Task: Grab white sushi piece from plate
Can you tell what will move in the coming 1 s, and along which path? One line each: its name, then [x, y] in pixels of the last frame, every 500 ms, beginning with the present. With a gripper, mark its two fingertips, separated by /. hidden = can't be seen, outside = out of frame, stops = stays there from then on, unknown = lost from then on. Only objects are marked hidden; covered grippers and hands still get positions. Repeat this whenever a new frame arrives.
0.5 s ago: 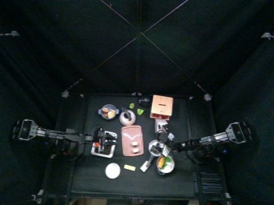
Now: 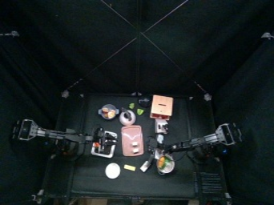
right gripper: [149, 151]/[149, 146] [139, 152]/[140, 146] [136, 150]/[137, 144]

